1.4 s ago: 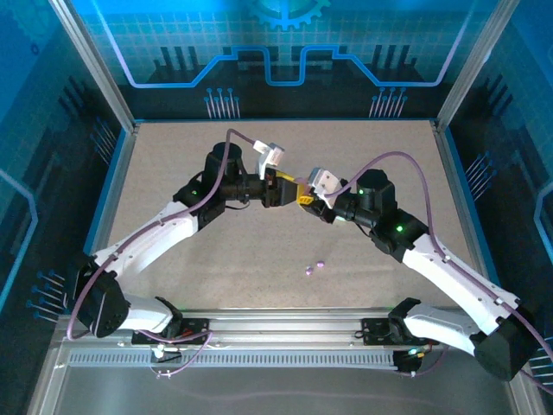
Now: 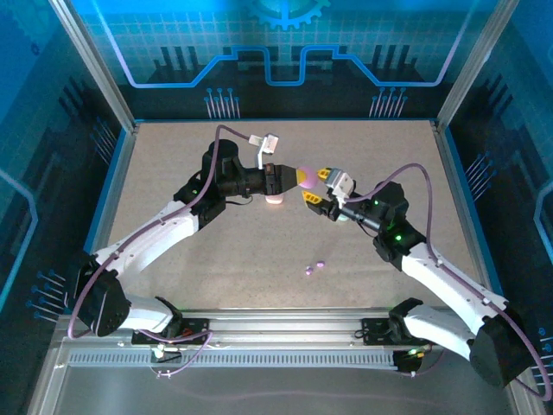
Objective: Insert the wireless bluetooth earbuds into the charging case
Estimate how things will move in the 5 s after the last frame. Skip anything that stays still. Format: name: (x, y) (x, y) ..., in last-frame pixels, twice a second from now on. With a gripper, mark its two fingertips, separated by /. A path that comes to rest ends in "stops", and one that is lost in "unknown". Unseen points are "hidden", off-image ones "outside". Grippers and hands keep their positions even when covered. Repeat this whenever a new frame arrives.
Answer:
purple charging case: (307, 177) (307, 177) (306, 176) (298, 188) (293, 199) stops
robot's left gripper: (301, 176)/(304, 176) (301, 176)/(304, 176) (301, 176)/(304, 176) (289, 188)/(295, 204) (290, 192)/(294, 212) (292, 196)/(294, 210) (292, 198)/(294, 209) (292, 198)/(294, 209) (293, 201)/(295, 212) (295, 202)/(296, 213) (297, 199)/(298, 215)
robot's right gripper: (304, 191)/(314, 174) (306, 188)/(315, 173) (307, 186)/(313, 175) (301, 199)/(304, 189) (300, 208)/(300, 198) (300, 207)/(300, 196) (300, 209)/(301, 195) (301, 206)/(303, 191) (302, 197)/(306, 182) (301, 190)/(303, 184) (300, 189)/(301, 185)

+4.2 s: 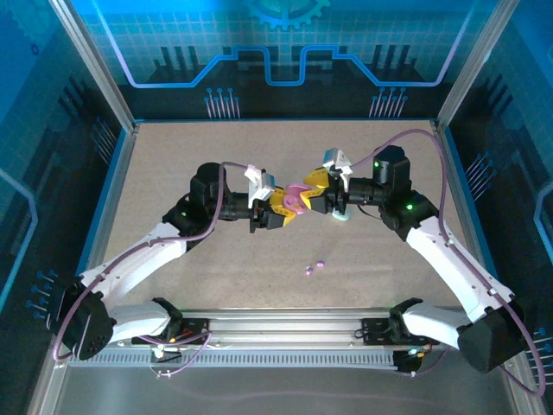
purple charging case: (296, 198) (294, 198) (295, 197) (296, 195) (291, 189) (284, 182) stops
robot's left gripper: (294, 202)/(295, 213) (295, 200)/(297, 214) (297, 200)/(298, 214) (297, 201)/(298, 212) (292, 195)/(295, 205) (285, 184)/(290, 195) stops
robot's right gripper: (302, 194)/(305, 182) (300, 190)/(302, 185) (299, 189)/(301, 184) (299, 191)/(303, 180) (332, 165)/(345, 159) (325, 236)/(336, 238) (306, 254)/(316, 252) (307, 256)/(317, 254) (310, 260)/(319, 258) (316, 263)/(324, 262) (318, 263)/(325, 262)

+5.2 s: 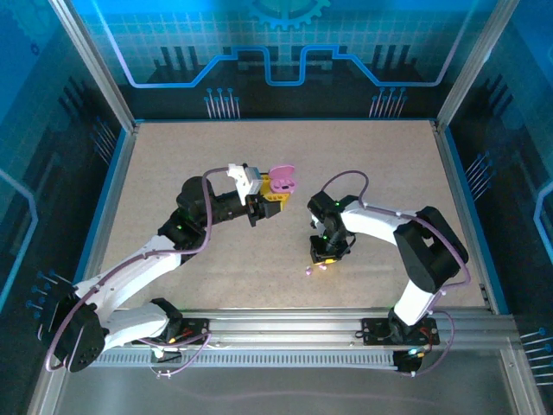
purple charging case: (282, 181) (282, 181) (281, 180) (280, 182) (283, 186) (286, 190) (287, 192) (288, 192) (288, 192) (287, 189) (280, 182)
purple earbud: (322, 266) (322, 262) (316, 238) (311, 211) (304, 204) (297, 196) (294, 194) (293, 196) (294, 197) (292, 194) (286, 186)
robot's left gripper: (283, 183)/(288, 194) (283, 183)/(288, 194) (281, 183)/(287, 193) (280, 184)/(286, 195) (285, 192)/(290, 204) (288, 194)/(292, 206) (288, 194)/(292, 205) (289, 195)/(292, 206) (289, 194)/(292, 205) (288, 191)/(292, 202) (282, 184)/(287, 195)
robot's right gripper: (317, 262)/(325, 261) (320, 262)/(325, 262) (313, 227)/(316, 228) (311, 204)/(312, 206) (307, 190)/(307, 191) (297, 188)/(298, 189) (294, 188)/(296, 189) (294, 191)/(297, 191) (295, 190)/(299, 189) (312, 189)/(319, 184) (328, 220)/(338, 222)

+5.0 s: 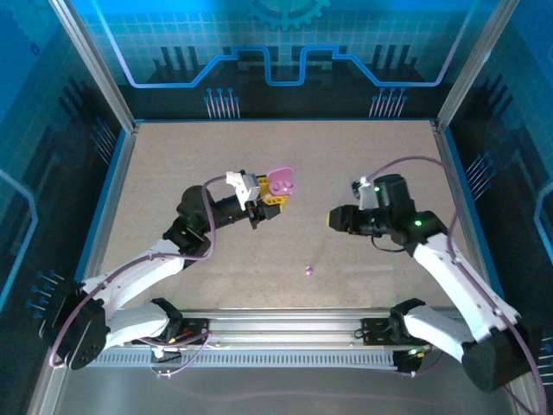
purple earbud: (309, 271) (309, 271) (309, 271) (309, 273) (309, 275) (310, 275) (311, 276) (311, 273) (312, 257) (313, 241) (312, 226)
robot's right gripper: (328, 219)/(338, 221) (300, 253)/(308, 253) (293, 262)/(301, 259) (301, 267)/(308, 265) (304, 271)/(313, 268) (306, 273)/(315, 270) (301, 273)/(310, 268) (306, 276)/(313, 272) (308, 275)/(313, 272) (308, 250)/(312, 249) (307, 219)/(311, 219)

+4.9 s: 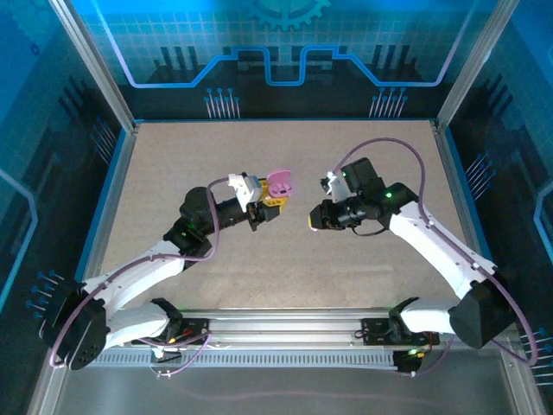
purple charging case: (279, 184) (282, 188) (285, 191) (288, 194) (288, 193) (289, 193) (289, 193) (289, 192) (289, 192) (289, 192) (296, 197)
purple earbud: (285, 188) hidden hidden hidden hidden hidden hidden hidden hidden (294, 195) (301, 201)
purple earbud: (314, 228) (303, 217) (293, 205) (284, 196) (283, 197) (283, 197) (283, 197) (283, 197) (283, 196) (284, 196) (292, 201)
robot's left gripper: (280, 187)/(286, 197) (281, 188)/(287, 198) (285, 191)/(291, 202) (289, 194)/(294, 205) (288, 194)/(294, 205) (289, 194)/(294, 205) (289, 194)/(294, 205) (289, 193)/(294, 204) (289, 193)/(294, 204) (289, 193)/(294, 204) (294, 199)/(299, 210)
robot's right gripper: (310, 223)/(314, 223) (298, 209)/(300, 209) (294, 194)/(296, 194) (285, 190)/(288, 190) (282, 192)/(285, 192) (281, 195)/(286, 195) (281, 195)/(288, 195) (282, 193)/(290, 192) (283, 189)/(292, 188) (311, 184)/(322, 181) (348, 177)/(359, 185)

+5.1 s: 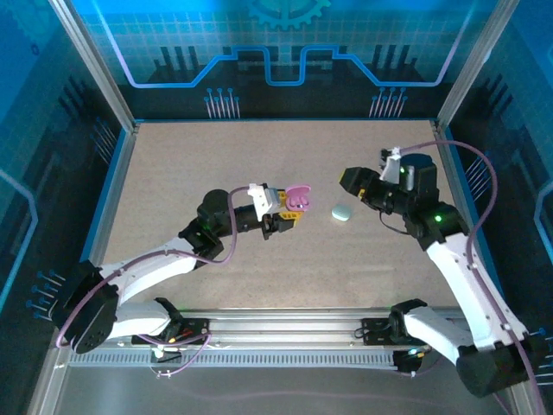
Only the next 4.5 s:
purple charging case: (298, 199) (302, 201) (302, 203) (302, 203) (301, 201) (310, 203) (313, 212) (308, 225) (306, 230) (305, 230)
robot's left gripper: (297, 200)/(302, 211) (303, 202)/(306, 214) (302, 201)/(306, 214) (302, 200)/(306, 212) (302, 197)/(306, 210) (298, 191)/(307, 215) (274, 177)/(293, 200) (269, 179)/(289, 200) (256, 172)/(281, 191) (175, 178)/(208, 178)
robot's right gripper: (341, 177)/(352, 185) (318, 174)/(328, 180) (306, 184)/(317, 188) (306, 201)/(312, 206) (306, 200)/(307, 203) (317, 195)/(319, 198) (315, 223)/(319, 226) (303, 227)/(310, 232) (319, 221)/(333, 227) (368, 209)/(393, 209)

